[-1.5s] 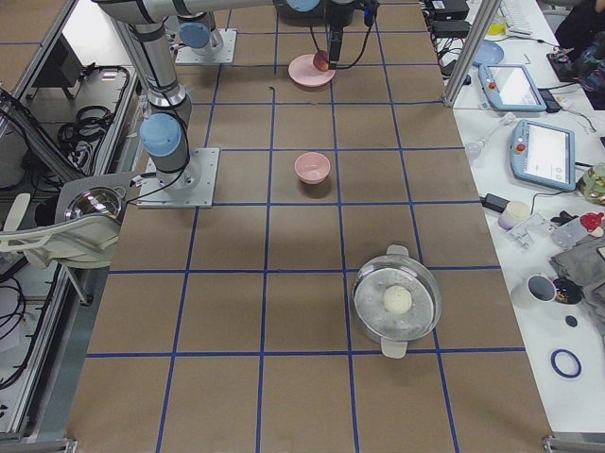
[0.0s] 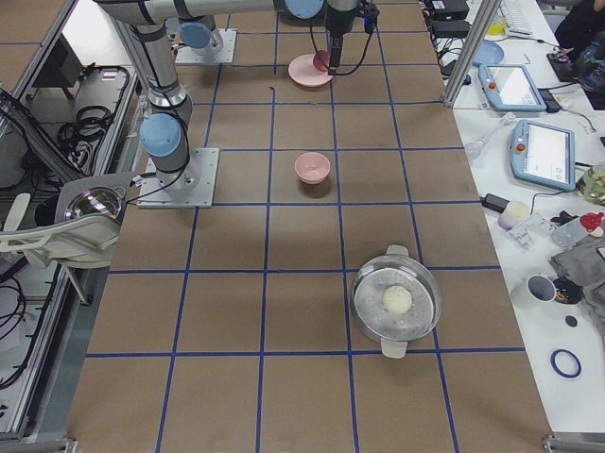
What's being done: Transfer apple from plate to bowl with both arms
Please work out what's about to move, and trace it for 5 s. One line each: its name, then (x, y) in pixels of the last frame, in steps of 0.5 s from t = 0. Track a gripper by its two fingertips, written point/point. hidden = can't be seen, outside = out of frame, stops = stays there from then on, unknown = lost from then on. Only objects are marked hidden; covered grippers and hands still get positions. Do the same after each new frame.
pink bowl: (312, 167) (312, 167) (312, 167) (312, 167) (312, 167) (312, 167) (313, 167) (315, 160) (320, 138) (318, 126) (313, 120)
right gripper: (332, 75)/(332, 69) (331, 79)/(331, 73) (331, 82)/(332, 76) (333, 87)/(333, 81) (333, 102)/(333, 96) (328, 134)/(327, 127) (323, 165)/(321, 158) (321, 178)/(319, 172) (324, 153)/(323, 148) (324, 137)/(323, 132) (323, 125)/(322, 119)

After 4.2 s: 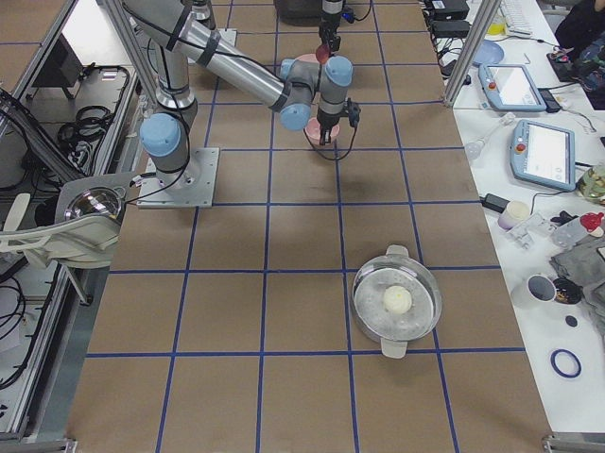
red apple: (324, 54) hidden hidden hidden (326, 68) (323, 81) (319, 96) (315, 103) (311, 110) (308, 114) (308, 114)
pink bowl: (321, 130) (316, 124) (311, 118) stops
left gripper: (320, 50)/(334, 56) (321, 48)/(334, 54) (321, 46)/(334, 52) (322, 51)/(333, 57) (323, 62)/(331, 70) (321, 78)/(328, 85) (318, 92)/(325, 99) (318, 92)/(324, 99) (318, 92)/(323, 100) (318, 93)/(322, 100) outside
right gripper: (325, 144)/(324, 140) (324, 132)/(323, 127) (323, 120)/(322, 115) (325, 100)/(324, 94) (331, 70)/(331, 65) (333, 60)/(333, 55) (334, 56)/(334, 50) stops

